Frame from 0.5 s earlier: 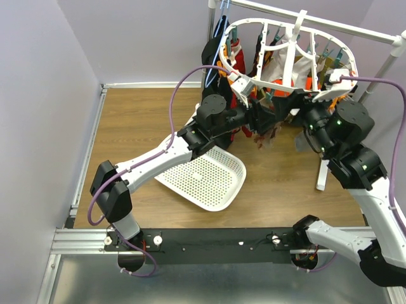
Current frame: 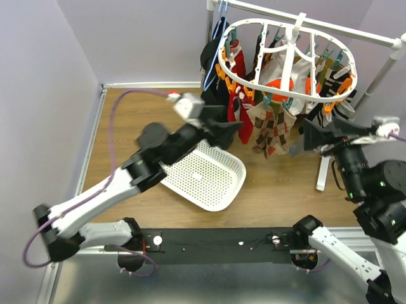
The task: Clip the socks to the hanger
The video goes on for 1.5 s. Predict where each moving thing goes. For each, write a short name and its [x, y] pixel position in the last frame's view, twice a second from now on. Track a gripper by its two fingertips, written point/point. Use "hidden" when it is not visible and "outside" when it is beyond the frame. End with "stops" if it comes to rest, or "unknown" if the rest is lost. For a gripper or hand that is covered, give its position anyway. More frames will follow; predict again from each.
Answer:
robot's left gripper: [225, 107]/[242, 121] [135, 131]/[157, 133] [107, 150]/[127, 146] [110, 155]/[129, 149]
robot's right gripper: [306, 118]/[333, 116] [330, 140]/[357, 144] [351, 156]/[376, 163] [351, 161]/[378, 166]

